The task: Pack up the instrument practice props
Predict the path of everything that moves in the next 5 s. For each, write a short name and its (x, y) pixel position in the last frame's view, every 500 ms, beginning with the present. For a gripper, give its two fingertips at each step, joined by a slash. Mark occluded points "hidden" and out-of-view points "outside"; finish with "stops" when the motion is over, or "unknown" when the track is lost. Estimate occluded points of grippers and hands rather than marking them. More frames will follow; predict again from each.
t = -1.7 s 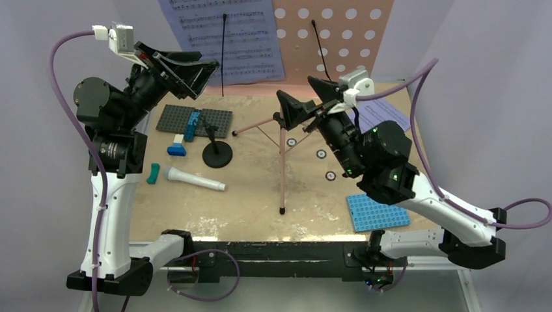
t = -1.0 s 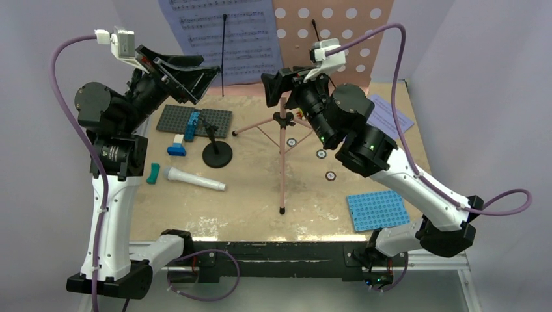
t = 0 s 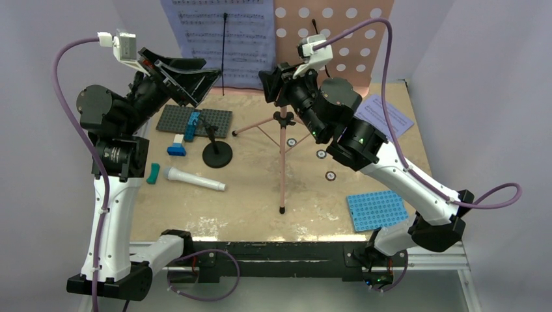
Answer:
sheet music page: (223, 39) (223, 38) (223, 38) (223, 38) (225, 39) (219, 40) (268, 42) (336, 42) (400, 51) (440, 71) (381, 108)
pink perforated music stand: (283, 69) (283, 69) (283, 69) (283, 69) (284, 69) (281, 69) (277, 70) (273, 70) stops
robot's left gripper: (204, 60)/(219, 69) (204, 58)/(218, 68) (208, 55)/(221, 66) (221, 55)/(237, 63) (227, 55)/(232, 58) (228, 60)/(228, 60) (224, 61)/(224, 61) (221, 62)/(221, 62) (214, 60)/(227, 67) (200, 83)/(220, 96) (203, 127)/(219, 134)
robot's right gripper: (261, 71)/(275, 67) (266, 68)/(266, 68) (268, 68)/(268, 68) (268, 68)/(268, 68) (268, 69)/(268, 69) (268, 70)/(268, 70) (288, 72)/(288, 72) (353, 90)/(353, 90) (394, 109)/(394, 109) (434, 136)/(434, 136) (383, 157)/(383, 157)

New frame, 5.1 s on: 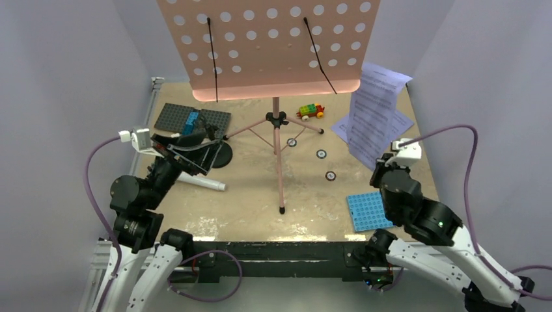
sheet music page: (373, 112) (367, 105) (362, 115) (360, 122) (363, 123) (366, 123) stops
pink perforated music stand: (272, 69) (272, 69) (272, 69) (272, 69) (272, 69) (272, 69) (272, 69) (272, 69) (274, 70) (282, 72) (284, 73)
robot's left gripper: (206, 132)/(221, 138) (215, 153)/(227, 154) (219, 160)/(232, 160) (226, 169)/(237, 167) (226, 170)/(237, 168) (227, 173)/(240, 170) (230, 160)/(245, 164) (244, 158)/(260, 164) (252, 128)/(272, 139) (263, 106)/(285, 121) (271, 95)/(292, 110)
robot's right gripper: (378, 158)/(378, 158) (370, 134)/(370, 134) (368, 107)/(368, 107) (367, 140)/(367, 140) (368, 139)/(379, 145) (371, 119)/(382, 128) (293, 161)/(307, 158) (274, 163)/(286, 158) (277, 161)/(279, 161) (283, 166)/(285, 165) (282, 167)/(286, 166)

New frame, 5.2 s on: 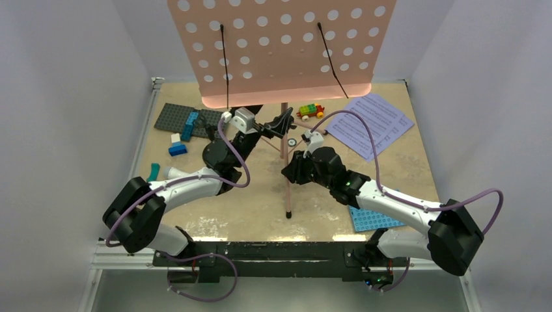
pink perforated music stand: (284, 73) (291, 69) (277, 68) (277, 68) (277, 68) (276, 68) (272, 69) (270, 70) (268, 71) (273, 71) (286, 74)
robot's left gripper: (270, 93)/(291, 107) (276, 87)/(293, 97) (277, 87)/(296, 99) (279, 88)/(288, 93) (280, 86)/(288, 90) (281, 87)/(287, 90) (278, 88)/(283, 91) (278, 89)/(283, 92) (277, 89)/(282, 92) (277, 90)/(282, 93) (289, 95)/(293, 99)
robot's right gripper: (283, 171)/(288, 169) (285, 174)/(293, 173) (287, 175)/(295, 173) (288, 175)/(297, 173) (299, 151)/(313, 150) (300, 135)/(310, 139) (287, 122)/(291, 131) (284, 119)/(286, 124) (281, 119)/(282, 122) (282, 120)/(283, 122) (293, 128)/(295, 128)

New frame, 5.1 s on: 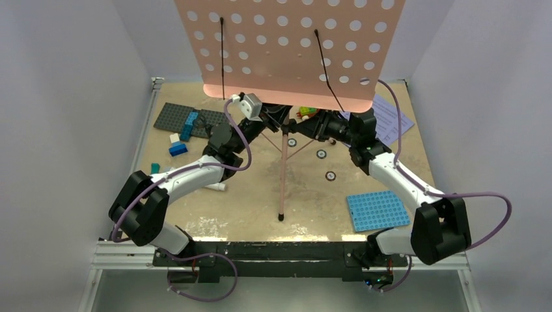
robot's right gripper: (294, 128)/(296, 128) (293, 129)/(296, 132) (290, 133)/(291, 136) (292, 130)/(292, 133) (290, 128)/(290, 131) (292, 130)/(292, 131) (293, 130)/(295, 129) (294, 129)/(297, 127) (296, 133)/(307, 127) (292, 156)/(314, 148) (299, 145)/(306, 152)

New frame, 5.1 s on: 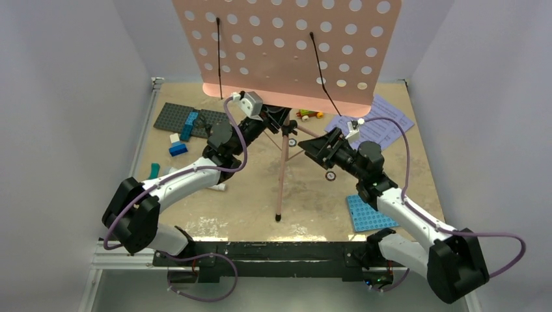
pink perforated music stand: (285, 76) (285, 76) (285, 76) (287, 75) (288, 74) (290, 74) (291, 74) (299, 76) stops
robot's left gripper: (290, 98)/(294, 102) (290, 98)/(294, 102) (291, 98)/(295, 102) (290, 98)/(294, 102) (291, 98)/(295, 101) (292, 98)/(297, 102) (292, 98)/(296, 102) (297, 98)/(302, 102) (300, 99)/(304, 103) (301, 102)/(305, 106) (297, 101)/(306, 109)
robot's right gripper: (299, 143)/(305, 151) (294, 126)/(294, 136) (293, 130)/(293, 136) (291, 130)/(292, 135) (291, 133)/(296, 132) (292, 128)/(296, 130) (295, 128)/(295, 128) (299, 130)/(300, 129) (299, 132)/(299, 132) (295, 144)/(303, 137) (297, 163)/(316, 151)

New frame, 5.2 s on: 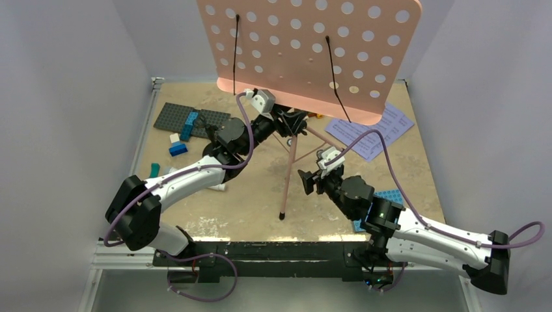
pink perforated music stand: (303, 77) (303, 77) (304, 77) (304, 78) (308, 78) (307, 78) (296, 81) (281, 91) (277, 96) (275, 100) (273, 103)
robot's left gripper: (296, 101)/(307, 109) (299, 99)/(307, 106) (301, 98)/(307, 104) (301, 96)/(311, 106) (303, 94)/(310, 99) (304, 94)/(310, 99) (295, 98)/(300, 102) (284, 112)/(289, 116) (280, 117)/(285, 121) (280, 119)/(285, 123) (283, 121)/(287, 125)
robot's right gripper: (299, 170)/(317, 158) (302, 175)/(320, 164) (305, 179)/(322, 170) (306, 179)/(323, 170) (305, 181)/(322, 173) (305, 183)/(322, 174) (304, 179)/(325, 169) (303, 163)/(325, 154) (287, 165)/(309, 153) (287, 150)/(295, 145) (292, 151)/(296, 147)

